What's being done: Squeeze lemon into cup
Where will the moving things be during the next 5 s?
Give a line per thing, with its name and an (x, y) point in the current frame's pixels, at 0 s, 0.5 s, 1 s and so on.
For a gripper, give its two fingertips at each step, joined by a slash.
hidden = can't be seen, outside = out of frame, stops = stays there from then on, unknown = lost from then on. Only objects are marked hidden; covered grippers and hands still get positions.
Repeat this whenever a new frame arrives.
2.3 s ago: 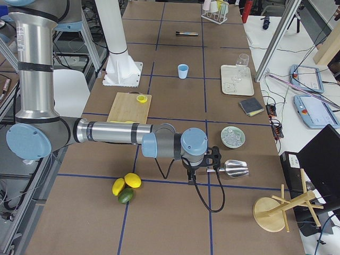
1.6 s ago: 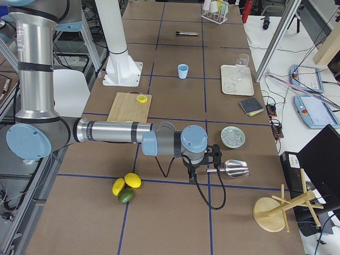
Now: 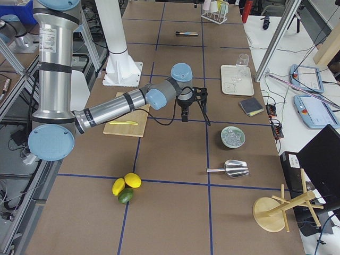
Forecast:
robot's right gripper: (187, 106)/(186, 121) (174, 96)/(172, 109) (161, 92)/(160, 104) (153, 90)/(152, 100) (147, 89)/(145, 99) (145, 92)/(143, 101) (144, 93)/(143, 102) (144, 94)/(142, 103) (144, 96)/(143, 102) (144, 95)/(143, 101) (145, 94)/(144, 99)

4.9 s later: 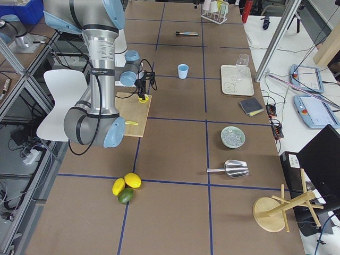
yellow lemon slice: (143, 98) (147, 94) (150, 89) (154, 85) (164, 77) (175, 69) (186, 61) (185, 63) hidden hidden hidden
robot's right gripper: (145, 94)/(144, 99) (145, 93)/(144, 98) (149, 91)/(148, 95) (154, 82)/(153, 87) (165, 68)/(164, 72) (178, 61)/(177, 65) (187, 58)/(186, 63) (187, 60)/(186, 65) (185, 61)/(184, 66) (185, 58)/(183, 67) (185, 57)/(183, 66)

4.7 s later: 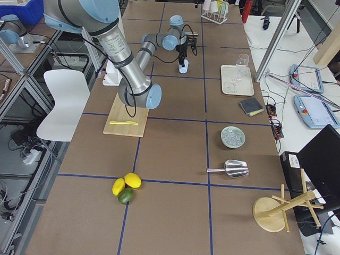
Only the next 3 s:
robot's right gripper: (185, 58)/(183, 66) (185, 57)/(183, 66) (185, 57)/(183, 66) (184, 57)/(182, 66) (186, 58)/(184, 67) (191, 71)/(191, 81) (200, 94)/(203, 105)

